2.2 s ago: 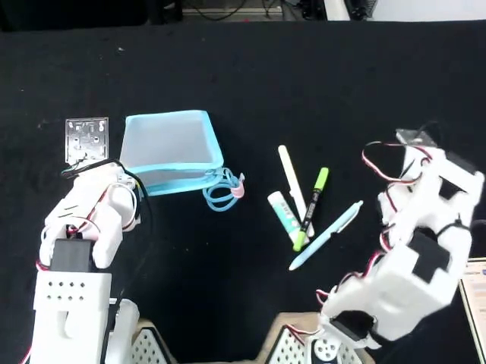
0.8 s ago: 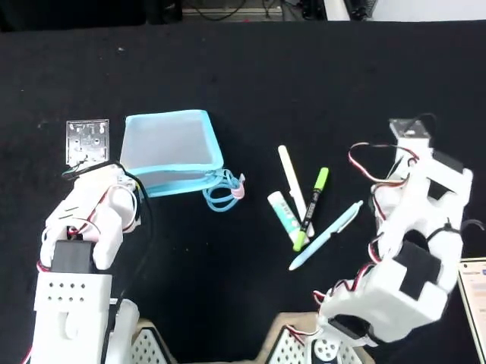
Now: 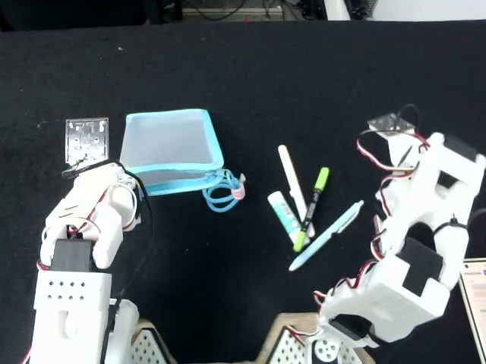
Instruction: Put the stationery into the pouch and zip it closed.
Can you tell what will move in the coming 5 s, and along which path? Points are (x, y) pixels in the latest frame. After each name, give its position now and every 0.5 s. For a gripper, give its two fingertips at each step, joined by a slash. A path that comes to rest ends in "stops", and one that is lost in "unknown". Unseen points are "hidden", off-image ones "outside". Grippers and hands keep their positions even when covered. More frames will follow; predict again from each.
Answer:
pink eraser: hidden hidden hidden hidden hidden hidden (235, 156) (191, 163) (175, 166) (191, 163) (222, 192)
right gripper: (378, 202)/(398, 202) (374, 209)/(397, 212) (371, 207)/(390, 212) (376, 201)/(391, 206) (390, 187)/(406, 192) (372, 155)/(387, 158) (221, 149)/(239, 141) (175, 157)/(191, 145) (158, 159)/(172, 146) (176, 157)/(191, 144) (207, 188)/(222, 174)

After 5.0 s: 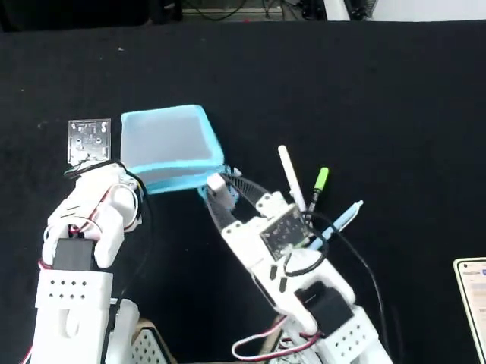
pink eraser: (222, 192) (215, 191) (179, 172) (184, 171) (206, 189) (214, 194) (179, 177) (177, 181) (181, 184) (187, 180) (193, 175)
right gripper: (207, 188)/(222, 174) (200, 186)/(215, 174) (164, 168)/(178, 154) (170, 166)/(185, 154) (192, 189)/(207, 174) (199, 195)/(216, 180) (169, 180)/(184, 165) (167, 184)/(181, 169) (172, 188)/(186, 172) (178, 184)/(193, 168) (185, 179)/(200, 164)

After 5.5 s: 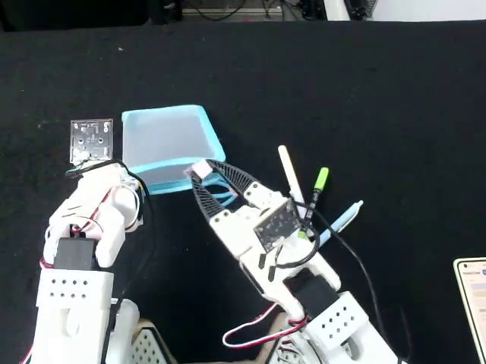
pink eraser: (199, 171) (204, 184) (201, 189) (191, 187) (178, 177) (167, 148) (167, 127) stops
white and green glue stick: (288, 218) hidden hidden hidden (288, 218) (288, 218) (288, 218) (287, 217) (285, 216) (282, 216) (280, 213)
right gripper: (191, 174)/(207, 160) (202, 193)/(217, 180) (200, 200)/(216, 186) (190, 198)/(206, 185) (178, 201)/(200, 180) (201, 183)/(234, 154) (264, 158)/(296, 144) (275, 187)/(303, 179) (273, 197)/(301, 189) (271, 196)/(301, 188) (269, 194)/(295, 187)

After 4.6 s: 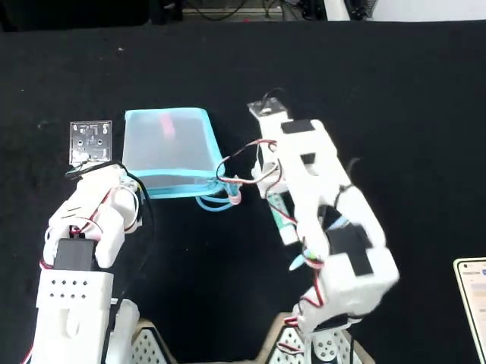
white and green glue stick: (282, 215) (279, 212) (277, 209) (276, 204) (278, 196) (278, 195) (276, 219) (281, 223) (278, 223) (249, 209) (215, 191)
right gripper: (271, 196)/(301, 187) (269, 193)/(293, 187) (267, 191)/(286, 187) (267, 186)/(283, 184) (269, 178)/(285, 176) (270, 176)/(287, 175) (267, 200)/(284, 198) (269, 194)/(292, 191) (267, 201)/(287, 197) (237, 192)/(257, 186) (200, 180)/(220, 169)

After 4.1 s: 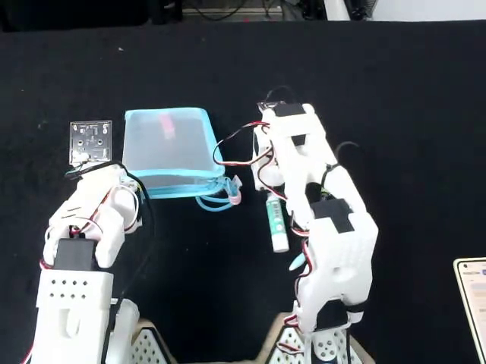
white and green glue stick: (277, 223) (242, 205) (208, 188) (177, 169) (173, 169) (188, 186) (190, 188) (187, 187) (185, 190) (172, 189) (168, 193)
right gripper: (267, 202)/(286, 199) (229, 190)/(249, 182) (192, 178)/(213, 166) (160, 164)/(179, 148) (158, 165)/(176, 151) (175, 185)/(192, 169) (175, 187)/(192, 170) (171, 184)/(187, 167) (169, 187)/(185, 169) (157, 187)/(173, 168) (156, 195)/(171, 175)

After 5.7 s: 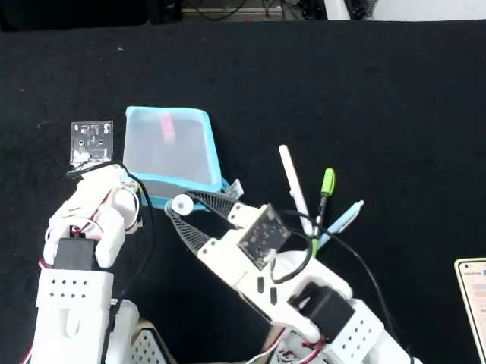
translucent pouch with blue trim: (172, 158) (172, 155) (172, 156) (172, 155) (172, 155) (172, 155) (172, 153) (172, 154) (172, 155) (172, 149) (178, 148)
pink eraser: (168, 128) (168, 127) (168, 127) (168, 127) (168, 127) (168, 126) (168, 125) (168, 126) (168, 126) (169, 122) (177, 122)
white and green glue stick: (178, 206) (178, 192) (187, 188) (189, 191) (177, 184) (165, 170) (186, 142) (190, 145) (191, 146) (192, 143) (201, 142)
left gripper: (128, 177)/(134, 179) (128, 177)/(134, 179) (128, 177)/(134, 179) (128, 177)/(134, 179) (128, 177)/(134, 179) (128, 177)/(134, 179) (128, 177)/(134, 179) (128, 177)/(134, 179) (128, 177)/(134, 179) (127, 168)/(133, 170) (131, 166)/(138, 167)
right gripper: (169, 210)/(186, 192) (172, 200)/(188, 180) (184, 200)/(199, 180) (190, 204)/(207, 187) (178, 199)/(196, 181) (161, 218)/(185, 191) (186, 213)/(216, 183) (249, 176)/(278, 161) (283, 152)/(310, 147) (281, 153)/(306, 149) (280, 155)/(301, 152)

